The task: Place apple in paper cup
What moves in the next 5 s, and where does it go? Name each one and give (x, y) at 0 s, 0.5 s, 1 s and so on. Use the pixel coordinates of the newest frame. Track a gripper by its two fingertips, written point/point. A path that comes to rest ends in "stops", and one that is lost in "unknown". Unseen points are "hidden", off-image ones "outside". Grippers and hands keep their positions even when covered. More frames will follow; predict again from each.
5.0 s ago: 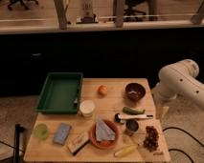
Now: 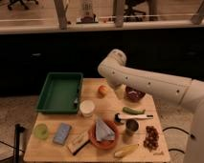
robot's right gripper: (120, 98)/(110, 81) (118, 97)/(108, 80) (116, 95)/(105, 79) (115, 94)/(103, 79) (113, 93)/(100, 78) (111, 93)/(99, 79) (111, 93)/(97, 79) stops

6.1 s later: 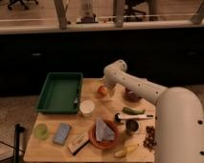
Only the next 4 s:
robot's right gripper: (110, 96)/(99, 83) (108, 95)/(100, 86) (105, 92)/(103, 90) (105, 90)/(104, 89) (105, 87)/(104, 86) (105, 86)/(103, 85) (105, 89)/(99, 82) (102, 87)/(99, 84) (101, 86)/(99, 84)

